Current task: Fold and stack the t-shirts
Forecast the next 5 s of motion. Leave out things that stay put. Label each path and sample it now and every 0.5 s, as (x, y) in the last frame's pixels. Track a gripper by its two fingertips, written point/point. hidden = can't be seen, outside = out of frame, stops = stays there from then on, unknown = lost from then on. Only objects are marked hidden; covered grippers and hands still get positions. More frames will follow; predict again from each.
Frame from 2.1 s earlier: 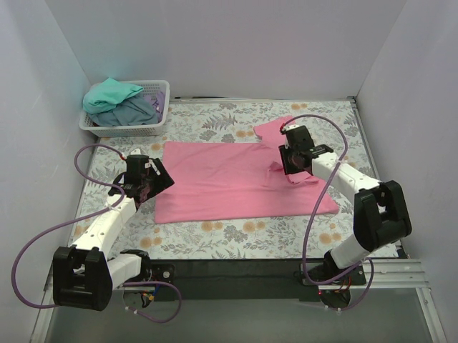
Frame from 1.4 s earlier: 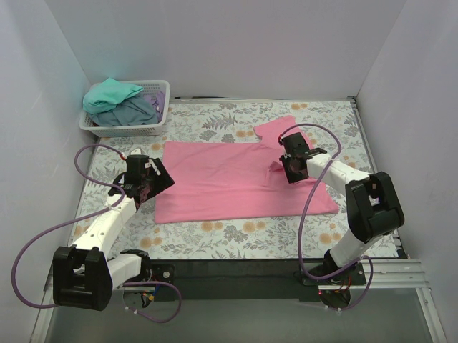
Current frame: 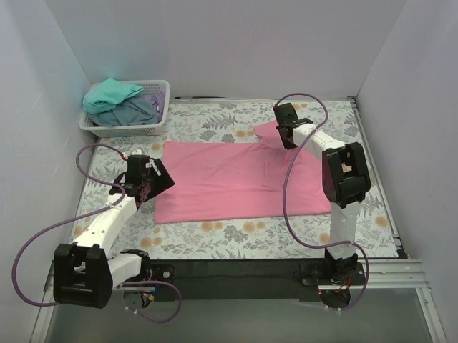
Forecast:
pink t-shirt: (245, 178) (245, 178) (245, 178) (245, 178) (245, 178) (245, 178) (245, 178) (245, 178) (249, 184) (252, 190) (252, 190)
robot's left gripper: (157, 191)/(173, 181) (157, 191)/(173, 181) (157, 191)/(173, 181) (157, 192)/(173, 182) (157, 192)/(173, 182) (157, 192)/(173, 182) (157, 192)/(174, 182) (168, 205)/(183, 194) (170, 212)/(182, 199) (162, 205)/(177, 191) (161, 174)/(177, 166)
robot's right gripper: (296, 146)/(297, 145) (279, 151)/(284, 150) (266, 163)/(270, 162) (263, 166)/(267, 165) (265, 166)/(265, 166) (260, 165)/(260, 165) (271, 161)/(278, 160) (307, 192)/(312, 194) (316, 198)/(321, 202) (321, 184)/(327, 188) (318, 161)/(324, 163)

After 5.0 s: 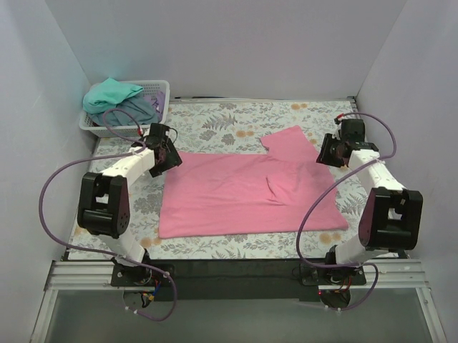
robot's left gripper: (161, 173)/(177, 165) (165, 156)/(175, 152) (167, 153)/(176, 150) (169, 153)/(173, 151) (170, 153)/(172, 153) (172, 155)/(174, 154) (172, 155)/(174, 154) (172, 155)/(173, 154) (167, 153)/(169, 152) (166, 149)/(168, 148) (164, 153)/(166, 153)
robot's right gripper: (318, 161)/(324, 162) (319, 156)/(324, 158) (318, 158)/(323, 159) (318, 158)/(323, 159) (321, 146)/(327, 147) (320, 147)/(326, 147) (314, 156)/(320, 156) (317, 157)/(317, 157) (319, 150)/(319, 150) (321, 153)/(321, 153) (327, 158)/(327, 158)

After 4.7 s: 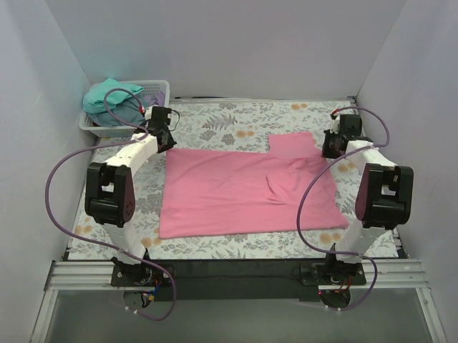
pink t-shirt: (253, 189) (254, 192) (255, 196) (257, 199) (257, 200) stops
robot's left gripper: (165, 147)/(167, 147) (163, 156)/(164, 155) (161, 169)/(162, 169) (163, 182)/(165, 182) (165, 187)/(166, 186) (163, 181)/(165, 180) (163, 195)/(164, 195) (159, 197)/(169, 192) (152, 187)/(170, 177) stops
robot's right gripper: (323, 155)/(323, 155) (328, 162)/(328, 162) (335, 168)/(335, 168) (336, 183)/(336, 183) (335, 185)/(335, 185) (339, 174)/(339, 174) (338, 186)/(338, 186) (335, 186)/(341, 189) (308, 160)/(317, 161) (298, 165)/(306, 165) (302, 166)/(302, 166)

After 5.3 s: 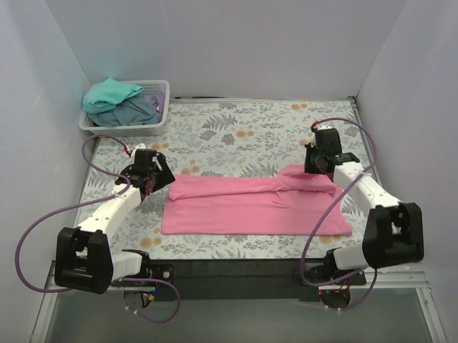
pink t-shirt: (256, 204) (255, 206) (255, 206) (255, 206) (253, 205) (244, 202) (236, 199) stops
robot's left gripper: (153, 187)/(171, 178) (153, 188)/(171, 179) (155, 189)/(173, 180) (184, 184)/(202, 178) (186, 192)/(205, 186) (190, 186)/(208, 180) (171, 185)/(187, 176) (160, 184)/(178, 174) (166, 192)/(186, 184) stops
robot's right gripper: (307, 168)/(307, 168) (306, 196)/(306, 196) (299, 213)/(306, 214) (291, 184)/(299, 184) (278, 214)/(285, 214) (290, 193)/(299, 193) (304, 186)/(313, 189) (284, 167)/(292, 168) (265, 179)/(271, 179) (256, 195)/(261, 194) (256, 204)/(263, 201)

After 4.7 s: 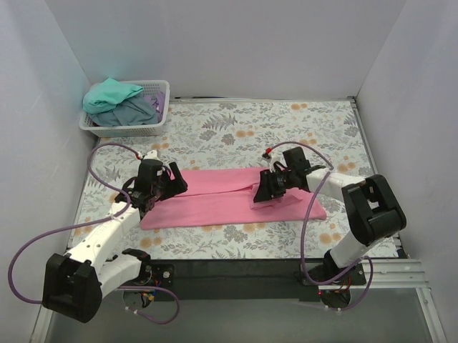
robot's left gripper: (167, 191)/(187, 184) (168, 193)/(187, 186) (168, 193)/(188, 186) (168, 193)/(188, 187) (172, 195)/(192, 188) (214, 196)/(230, 192) (240, 205)/(249, 204) (245, 207)/(255, 206) (250, 208)/(255, 207) (256, 207)/(258, 207) (250, 207)/(252, 207)
robot's right gripper: (253, 200)/(259, 199) (267, 197)/(275, 195) (274, 188)/(284, 186) (281, 190)/(281, 190) (289, 210)/(289, 210) (284, 218)/(290, 218) (285, 213)/(291, 213) (285, 216)/(291, 216) (287, 217)/(294, 217) (288, 216)/(296, 216) (290, 217)/(298, 217)

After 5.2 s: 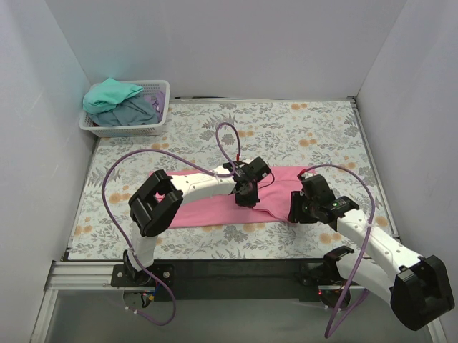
robot's left gripper: (250, 207)/(252, 206) (251, 205)/(253, 205) (251, 205)/(253, 205) (255, 199)/(256, 199) (252, 187)/(254, 186) (252, 185)/(253, 184) (251, 184)/(253, 184) (250, 186)/(252, 186) (247, 187)/(252, 185) (233, 180)/(251, 174) (231, 184)/(246, 180)
robot's right gripper: (288, 218)/(297, 218) (290, 221)/(297, 221) (295, 221)/(295, 221) (296, 210)/(296, 210) (302, 192)/(302, 192) (300, 179)/(300, 179) (300, 174)/(300, 174) (299, 171)/(299, 171) (298, 167)/(299, 167) (287, 164)/(289, 164) (277, 179)/(278, 179)

